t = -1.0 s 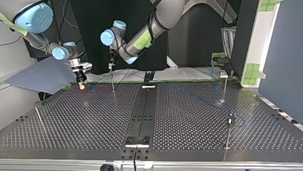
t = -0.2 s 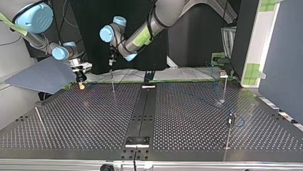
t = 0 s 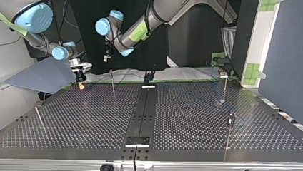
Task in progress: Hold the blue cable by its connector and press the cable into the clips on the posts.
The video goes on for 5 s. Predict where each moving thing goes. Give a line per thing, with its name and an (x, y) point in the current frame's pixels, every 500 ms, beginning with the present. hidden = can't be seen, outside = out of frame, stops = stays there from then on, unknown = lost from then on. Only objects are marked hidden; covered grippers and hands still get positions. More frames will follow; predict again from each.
robot's left gripper: (108, 59) (108, 59) (115, 57) (122, 53) (125, 50) (127, 50) (130, 48) (137, 45) (142, 41) stops

